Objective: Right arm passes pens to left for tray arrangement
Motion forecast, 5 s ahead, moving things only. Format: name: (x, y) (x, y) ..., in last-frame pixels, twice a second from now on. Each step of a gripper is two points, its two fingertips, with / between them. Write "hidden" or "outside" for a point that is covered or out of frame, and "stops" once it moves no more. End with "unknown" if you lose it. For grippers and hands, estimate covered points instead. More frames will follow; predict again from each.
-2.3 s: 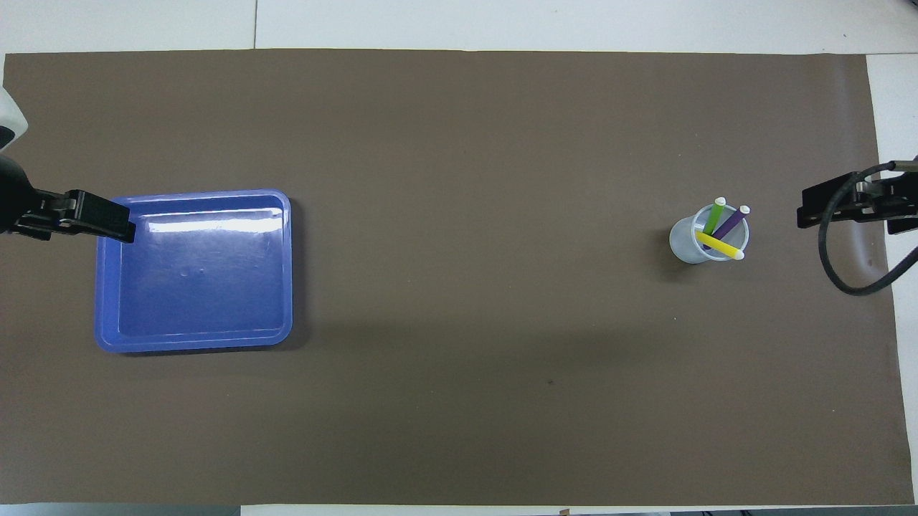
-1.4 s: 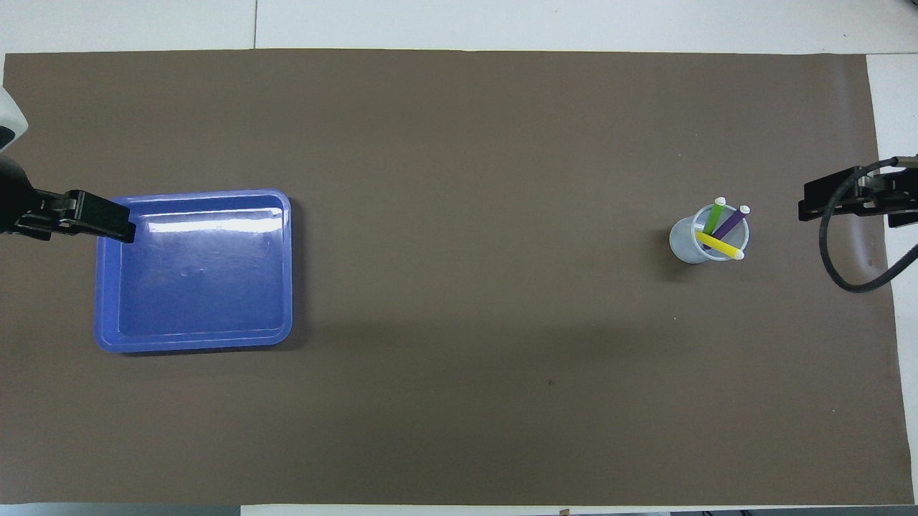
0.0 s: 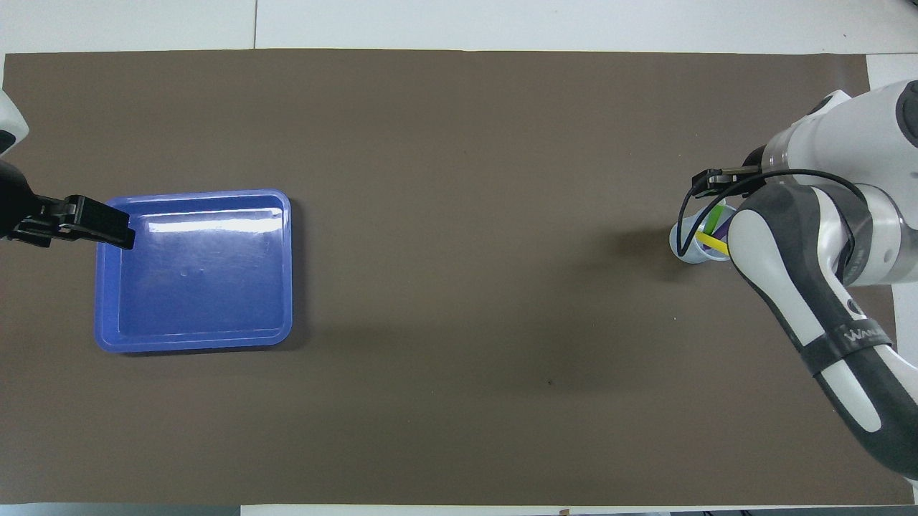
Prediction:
green pen: (711, 224) (709, 222) (708, 220) (706, 212) (689, 206) (626, 194) (517, 185) (429, 221) (386, 256) (379, 262) (377, 264)
purple pen: (723, 229) (712, 234) (701, 238) (700, 239) (699, 238) (699, 238) (699, 238) (699, 238) hidden hidden hidden
yellow pen: (716, 244) (707, 231) (699, 219) (703, 219) (704, 218) (704, 218) (704, 218) hidden hidden hidden hidden
robot's left gripper: (125, 238)/(47, 237) (162, 260)/(91, 262) (192, 287)/(124, 291) (258, 239)/(208, 286) (286, 185)/(275, 257) (307, 180)/(320, 258) (310, 188)/(326, 265) (316, 168)/(328, 247) (357, 175)/(371, 246) (330, 179)/(344, 248) (352, 190)/(363, 261)
robot's right gripper: (747, 189)/(703, 190) (731, 205)/(706, 207) (726, 197)/(715, 198) (764, 178)/(752, 179) (771, 175)/(758, 174) (652, 173)/(643, 163) (523, 175)/(517, 162) (448, 223)/(440, 210) (426, 243)/(417, 230) stops

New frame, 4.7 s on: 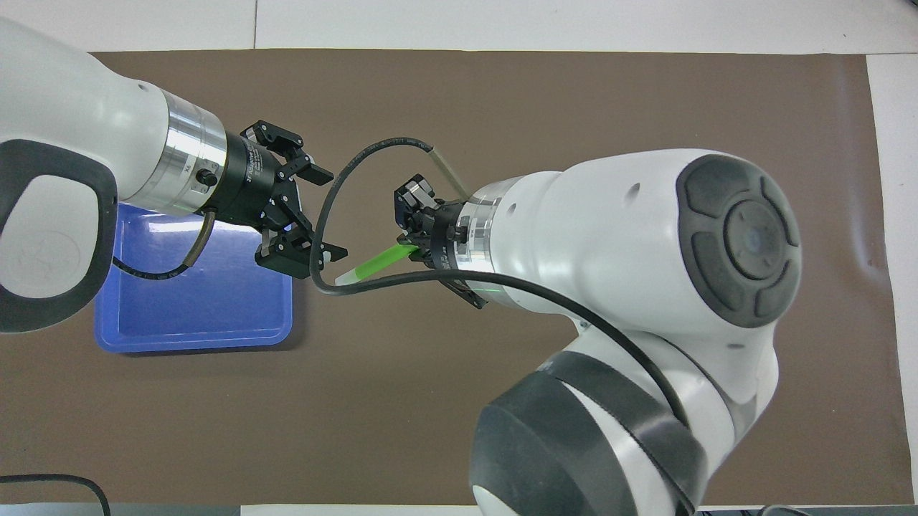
green pen: (377, 264) (377, 264) (377, 264) (377, 263) (378, 259) (379, 257) (376, 257) (374, 258) (374, 258) (378, 253) (345, 238)
robot's left gripper: (325, 180)/(338, 250) (358, 194)/(368, 265) (362, 201)/(374, 268) (368, 212)/(378, 266) (370, 216)/(379, 265) (375, 228)/(381, 260) (386, 242)/(389, 265) (388, 248)/(390, 262) (388, 249)/(390, 262) (387, 246)/(389, 260) (354, 228)/(351, 243)
robot's right gripper: (419, 248)/(410, 236) (422, 245)/(413, 234) (422, 245)/(413, 233) (422, 245)/(413, 233) (422, 244)/(414, 232) (422, 241)/(414, 229) (420, 242)/(411, 230) (418, 242)/(409, 230) (418, 242)/(408, 230) (441, 261)/(396, 205) (556, 228)/(497, 183)

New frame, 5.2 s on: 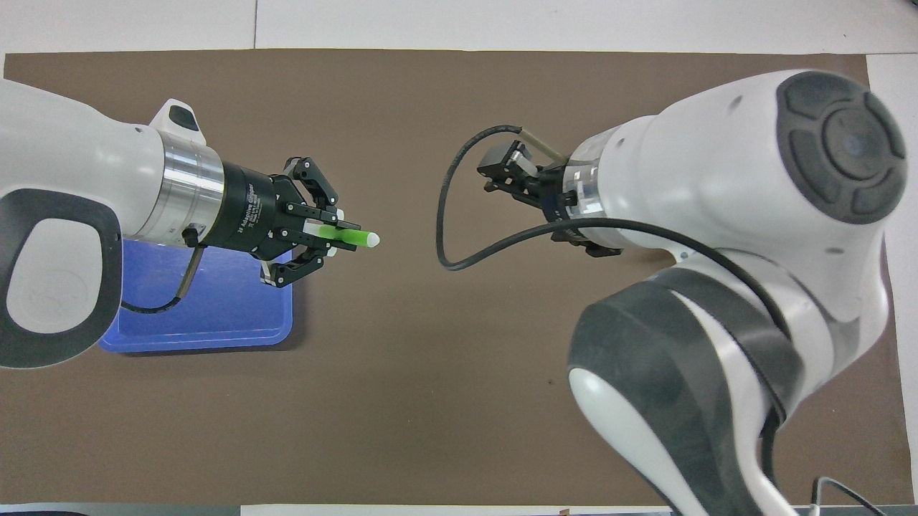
green pen: (334, 232) (254, 255) (233, 247) (228, 246) (228, 253) (236, 256) stops
purple pen: hidden (699, 238) hidden hidden hidden hidden hidden hidden hidden (586, 211) (473, 195)
robot's left gripper: (323, 228)/(317, 240) (237, 249)/(226, 252) (236, 242)/(226, 243) (236, 244)/(226, 245) (237, 253)/(228, 254) (244, 256)/(224, 258) (255, 252)/(205, 258) (233, 230)/(180, 246) (233, 212)/(183, 248) (251, 178)/(219, 243) (276, 159)/(270, 243)
robot's right gripper: (618, 217)/(553, 182) (695, 222)/(625, 206) (743, 223)/(675, 219) (742, 230)/(683, 229) (731, 230)/(685, 232) (718, 227)/(693, 229) (710, 224)/(698, 225) (728, 201)/(715, 202) (714, 209)/(700, 207) (626, 195)/(616, 186) (506, 187)/(499, 172)

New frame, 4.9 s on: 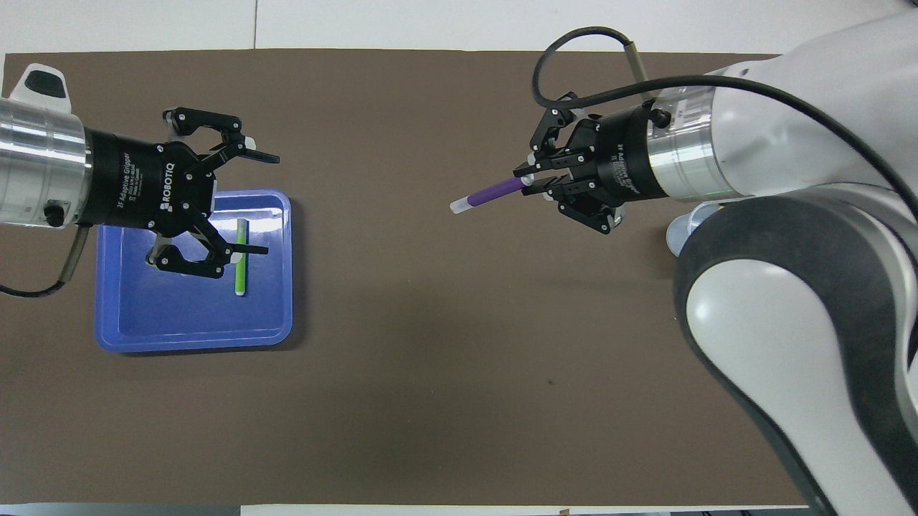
purple pen: (492, 193) (403, 201) (371, 214) (361, 216) (358, 214) (357, 214) (356, 215) (354, 216) (351, 216) (327, 212) (219, 260)
robot's left gripper: (269, 161)/(257, 243) (303, 153)/(307, 238) (345, 174)/(352, 255) (348, 175)/(358, 254) (357, 176)/(368, 247) (361, 185)/(370, 244) (367, 204)/(371, 225) (366, 206)/(368, 221) (366, 205)/(368, 220) (333, 204)/(333, 219) (233, 249)/(225, 258)
robot's right gripper: (531, 184)/(525, 171) (436, 196)/(431, 181) (401, 211)/(396, 195) (399, 210)/(393, 195) (395, 208)/(390, 193) (394, 210)/(389, 194) (393, 211)/(388, 196) (392, 212)/(386, 196) (423, 222)/(401, 166) (591, 206)/(541, 150) (725, 210)/(672, 168)

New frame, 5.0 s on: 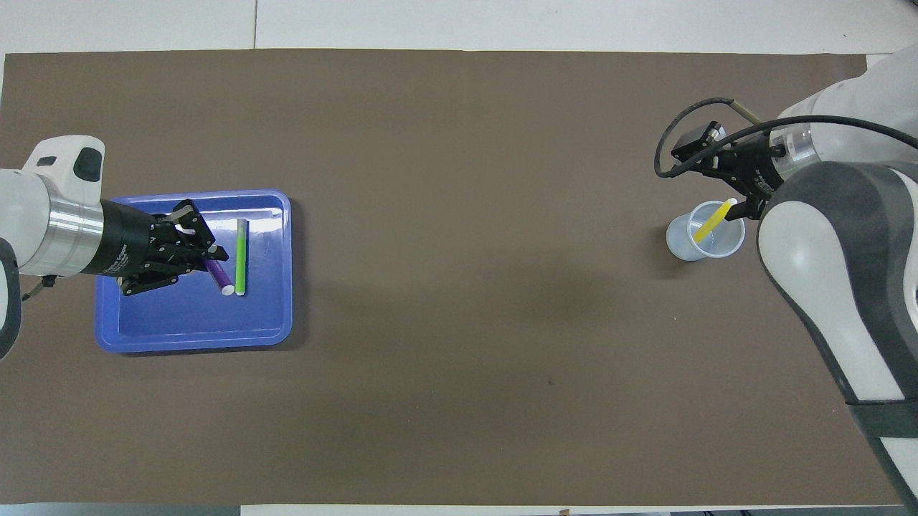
purple pen: (211, 264) (161, 255) (182, 260) stops
yellow pen: (711, 224) (711, 224) (711, 224) (711, 224) (717, 221) (724, 217) (686, 208) (602, 190) (486, 168) (378, 185) (334, 215)
robot's left gripper: (226, 251)/(218, 260) (172, 256)/(161, 259) (191, 261)/(182, 263) (190, 263)/(181, 265) (202, 261)/(165, 268) (204, 259)/(152, 268) (195, 253)/(143, 265) (185, 198)/(138, 240) (233, 168)/(215, 245) (271, 153)/(279, 237) (298, 167)/(319, 251)
robot's right gripper: (730, 210)/(678, 169) (758, 214)/(712, 186) (766, 212)/(732, 196) (754, 209)/(723, 195) (739, 201)/(730, 197) (754, 189)/(744, 184) (765, 186)/(753, 182) (656, 183)/(647, 175) (522, 143)/(518, 130) (427, 177)/(423, 163) (385, 211)/(380, 198)

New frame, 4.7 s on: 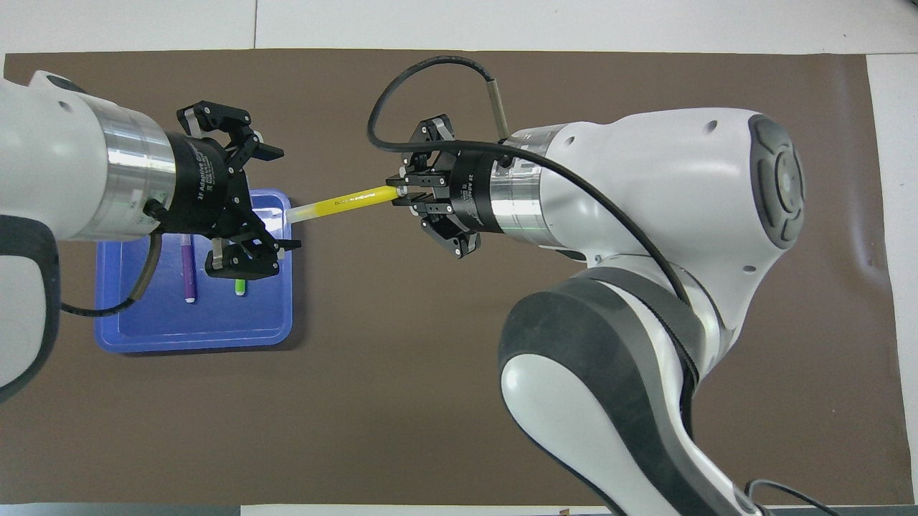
yellow pen: (346, 202) (326, 223) (323, 225) (323, 225) (323, 225) (326, 223) (326, 215) (300, 206) (213, 230) (161, 252) (145, 257)
robot's left gripper: (273, 156)/(288, 239) (309, 176)/(328, 259) (304, 190)/(330, 264) (310, 191)/(334, 262) (321, 209)/(332, 245) (325, 215)/(330, 229) (320, 205)/(325, 219) (279, 194)/(280, 209) (212, 229)/(205, 240) (160, 252)/(150, 258) (151, 254)/(141, 257)
robot's right gripper: (403, 195)/(398, 181) (380, 215)/(375, 202) (376, 216)/(371, 202) (379, 215)/(374, 201) (379, 215)/(374, 201) (380, 209)/(375, 195) (390, 222)/(373, 181) (555, 229)/(509, 173) (700, 195)/(639, 166) (855, 186)/(782, 173) outside/(842, 183)

